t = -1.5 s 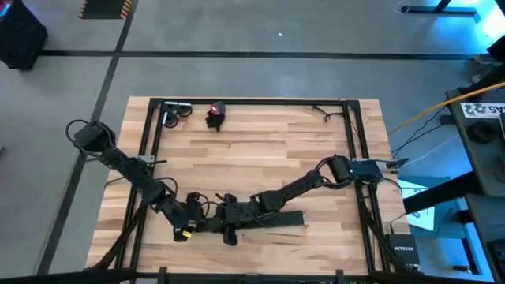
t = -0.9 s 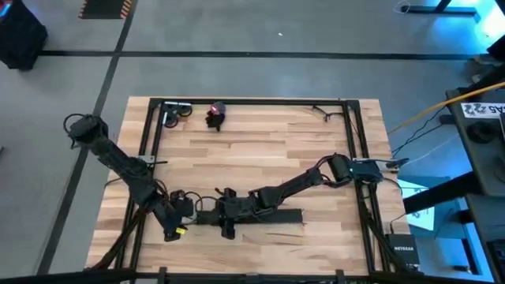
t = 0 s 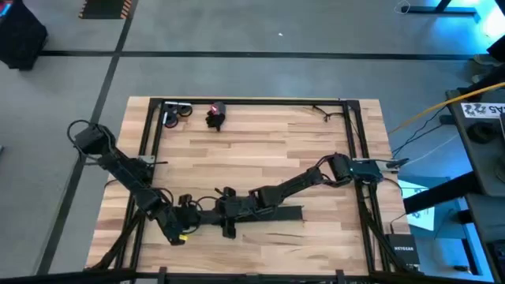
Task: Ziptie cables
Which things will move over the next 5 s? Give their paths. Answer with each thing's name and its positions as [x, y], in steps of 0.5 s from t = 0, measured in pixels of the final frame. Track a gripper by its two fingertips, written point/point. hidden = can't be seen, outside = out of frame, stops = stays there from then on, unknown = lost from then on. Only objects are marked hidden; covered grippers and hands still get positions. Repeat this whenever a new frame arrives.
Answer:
left gripper: [201, 220]/[201, 218] [201, 220]/[201, 217] [201, 219]/[201, 217] [198, 217]/[198, 214] [196, 215]/[196, 211] [198, 211]/[199, 207] [199, 213]/[200, 209] [196, 214]/[197, 210] [195, 214]/[195, 211] stops

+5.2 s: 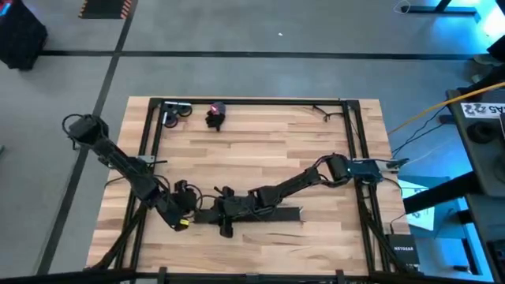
left gripper: [196, 217]/[196, 214] [191, 218]/[191, 215] [186, 219]/[186, 215] [184, 219]/[184, 216] [195, 219]/[195, 216] [198, 220]/[198, 216] [196, 221]/[197, 215] [184, 217]/[186, 210] [184, 198]/[186, 194] [186, 183]/[186, 182] [186, 181]/[187, 179]
right gripper: [211, 222]/[211, 211] [211, 221]/[211, 211] [211, 221]/[211, 211] [211, 221]/[211, 211] [211, 221]/[211, 211] [211, 221]/[211, 210] [211, 219]/[211, 205] [212, 207]/[211, 191] [217, 190]/[216, 177] [233, 179]/[233, 170] [263, 168]/[262, 162]

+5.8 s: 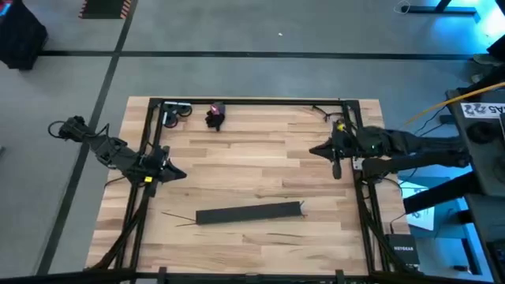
left gripper: [186, 176]/[187, 174] [189, 172]/[189, 170] [195, 174]/[195, 172] [194, 171]/[194, 169] stops
right gripper: [309, 151]/[309, 150] [306, 163]/[306, 161] [314, 166]/[314, 165] stops

